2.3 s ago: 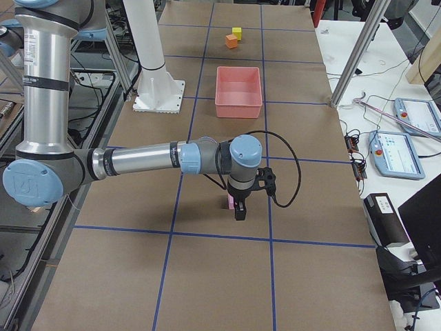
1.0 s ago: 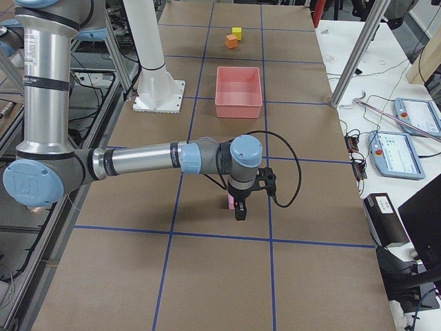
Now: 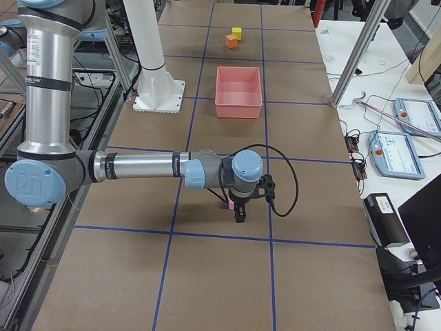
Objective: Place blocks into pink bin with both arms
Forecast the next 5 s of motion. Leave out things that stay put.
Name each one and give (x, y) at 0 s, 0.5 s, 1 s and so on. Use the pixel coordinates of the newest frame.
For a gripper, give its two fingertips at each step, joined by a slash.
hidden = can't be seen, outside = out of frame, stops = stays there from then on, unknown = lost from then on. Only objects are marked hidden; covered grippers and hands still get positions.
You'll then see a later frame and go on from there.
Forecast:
pink block: (236, 201) (236, 201) (236, 201) (236, 201) (245, 178) (258, 146) (252, 126) (242, 108) (233, 93) (235, 96) (238, 100)
robot's left gripper: outside outside outside outside outside outside/(240, 1) (239, 8)/(240, 14) (238, 17)/(240, 22) (237, 23)/(239, 29) (238, 29)/(239, 35) (238, 32)/(239, 35)
robot's right gripper: (236, 194)/(238, 217) (235, 189)/(236, 209) (234, 190)/(236, 209) (234, 189)/(237, 208) (237, 189)/(239, 201) (257, 144)/(258, 155) (252, 97)/(251, 105) (236, 86)/(234, 93) (233, 89)/(231, 96) (234, 88)/(231, 96) (242, 78)/(238, 92)

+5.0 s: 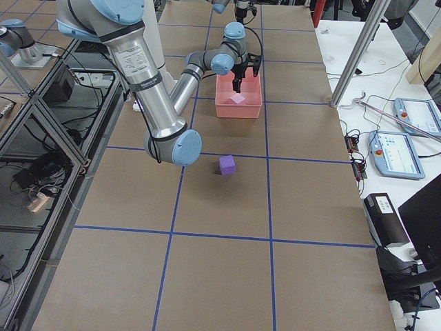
purple block: (227, 165) (227, 165) (227, 165) (227, 165) (227, 165) (225, 166) (229, 156) (237, 134) (245, 113) (239, 95) (230, 78)
yellow block: hidden hidden (247, 55) (243, 74) (244, 85) (245, 89) stops
robot's left gripper: (238, 32)/(239, 35) (256, 27)/(259, 30) (247, 54)/(252, 58) (242, 73)/(247, 77) (240, 76)/(245, 82) (239, 76)/(245, 83) (239, 77)/(245, 83) (241, 74)/(247, 80) (243, 50)/(248, 55) (231, 31)/(231, 37) (228, 33)/(228, 39)
robot's right gripper: (243, 79)/(238, 93) (244, 100)/(240, 114) (240, 124)/(238, 138) (238, 143)/(238, 158) (233, 148)/(234, 163) (226, 156)/(230, 170) (226, 161)/(230, 173) (230, 158)/(233, 168) (248, 116)/(249, 126) (243, 78)/(241, 86) (233, 72)/(231, 80)

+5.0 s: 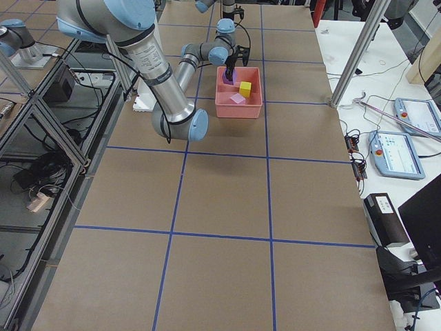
orange block: hidden hidden hidden hidden (241, 54) (240, 70) hidden hidden hidden (225, 96) (225, 96)
robot's left gripper: (228, 33)/(228, 39) (231, 40)/(233, 45) (233, 42)/(234, 47) (237, 46)/(239, 50) (243, 50)/(248, 53) (237, 75)/(241, 80) (233, 72)/(240, 80) (235, 42)/(240, 49) (240, 11)/(241, 18) outside outside
robot's right gripper: (233, 73)/(231, 81) (232, 71)/(229, 83) (232, 72)/(229, 85) (239, 84)/(236, 99) (236, 99)/(234, 113) (236, 101)/(234, 115) (238, 101)/(236, 116) (247, 115)/(245, 130) (250, 157)/(251, 176) (247, 187)/(251, 209) (248, 186)/(252, 209)

